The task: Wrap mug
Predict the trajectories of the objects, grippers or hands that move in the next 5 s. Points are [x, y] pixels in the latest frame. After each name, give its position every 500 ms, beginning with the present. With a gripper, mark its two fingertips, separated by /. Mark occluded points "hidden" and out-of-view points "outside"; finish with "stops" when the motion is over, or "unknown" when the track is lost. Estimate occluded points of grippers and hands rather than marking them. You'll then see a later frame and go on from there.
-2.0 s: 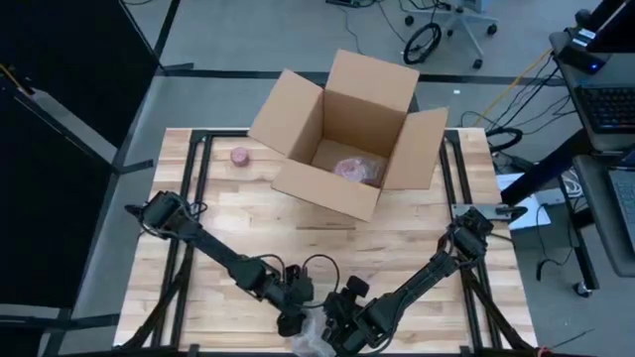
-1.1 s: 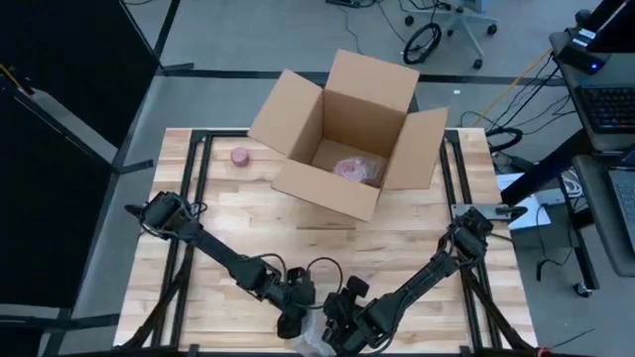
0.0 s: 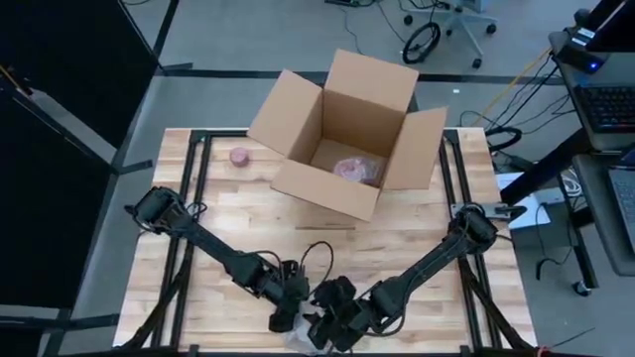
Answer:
bubble-wrapped orange mug: [308, 323] [306, 322] [304, 319] [302, 317] [302, 315] [302, 315] [301, 315] [301, 315] [300, 315] [297, 314] [295, 310]
left gripper: [308, 306]/[305, 311] [304, 307]/[301, 312] [303, 305]/[300, 310] [301, 301]/[298, 306] [301, 302]/[298, 307] [304, 305]/[301, 310] [304, 306]/[301, 311] [304, 306]/[301, 311] [303, 306]/[300, 312] [302, 305]/[294, 319] [276, 285]/[272, 304]
right gripper: [304, 315]/[310, 334] [298, 312]/[303, 328] [296, 304]/[301, 320] [295, 302]/[299, 318] [295, 301]/[299, 317] [297, 302]/[300, 318] [300, 304]/[303, 321] [298, 306]/[303, 323] [294, 309]/[300, 325] [295, 308]/[300, 324] [292, 300]/[295, 315]

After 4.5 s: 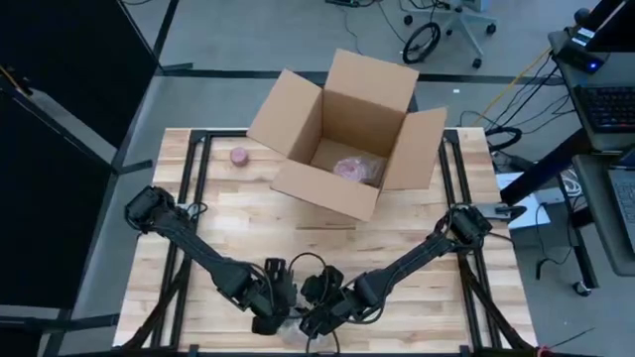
left gripper: [302, 304]/[294, 319] [274, 283]/[270, 303] [247, 262]/[247, 286] [239, 260]/[240, 283] stops
right gripper: [295, 308]/[300, 324] [292, 299]/[294, 315] [289, 290]/[289, 305] [282, 288]/[280, 307] [284, 288]/[282, 308] [283, 290]/[281, 308] [282, 290]/[280, 308] [280, 290]/[279, 308] stops

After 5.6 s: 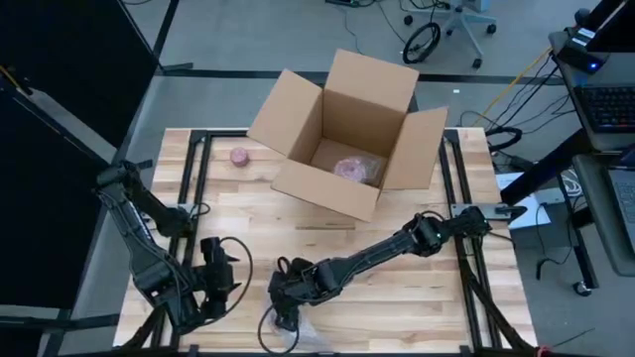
bubble-wrapped orange mug: [294, 312] [294, 313] [294, 313] [295, 314] [295, 314] [296, 316] [296, 317] [298, 311] [310, 249] [333, 163] [344, 135]
right gripper: [272, 292]/[276, 309] [275, 296]/[277, 310] [276, 299]/[278, 310] [277, 303]/[278, 310] [277, 304]/[278, 310] [283, 308]/[284, 314] [290, 312]/[290, 318] [299, 307]/[299, 313] [317, 248]/[315, 254] [330, 162]/[329, 168] [333, 132]/[333, 138]

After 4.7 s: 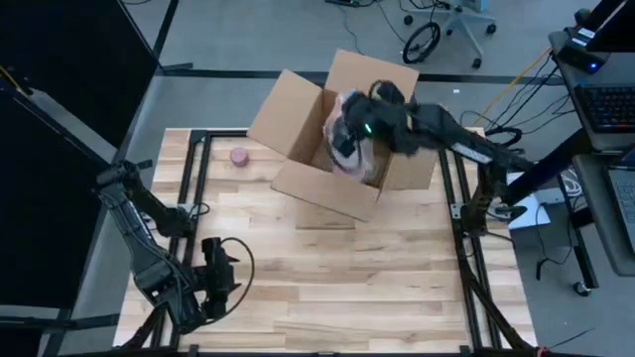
bubble-wrapped orange mug: [345, 129] [342, 139] [340, 149] [337, 157] stops
left gripper: [240, 261]/[241, 284] [241, 260]/[242, 283] [241, 259]/[243, 281] [242, 258]/[244, 281] [242, 258]/[244, 281] [242, 259]/[244, 281] [242, 259]/[244, 282] [242, 260]/[244, 280] [243, 263]/[243, 276] [245, 262]/[245, 270] [246, 261]/[246, 264]
right gripper: [334, 127]/[333, 133] [332, 136]/[332, 142] [329, 145]/[331, 151] [327, 150]/[329, 157] [324, 142]/[329, 151] [321, 134]/[329, 146] [320, 132]/[326, 148] [327, 169]/[326, 189] [339, 248]/[341, 271] [343, 260]/[344, 272] [349, 269]/[349, 272]

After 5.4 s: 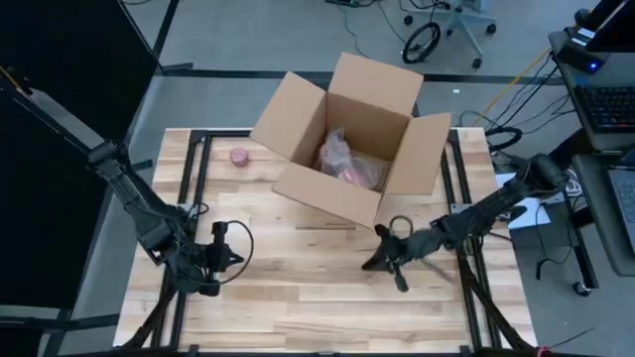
left gripper: [244, 259]/[244, 261] [238, 251]/[238, 254] [237, 259]/[236, 262] [242, 258]/[241, 261] [246, 245]/[246, 248] [250, 235]/[250, 237] stops
right gripper: [361, 266]/[362, 269] [381, 238]/[381, 241] [393, 225]/[393, 228] [397, 221]/[397, 224] stops

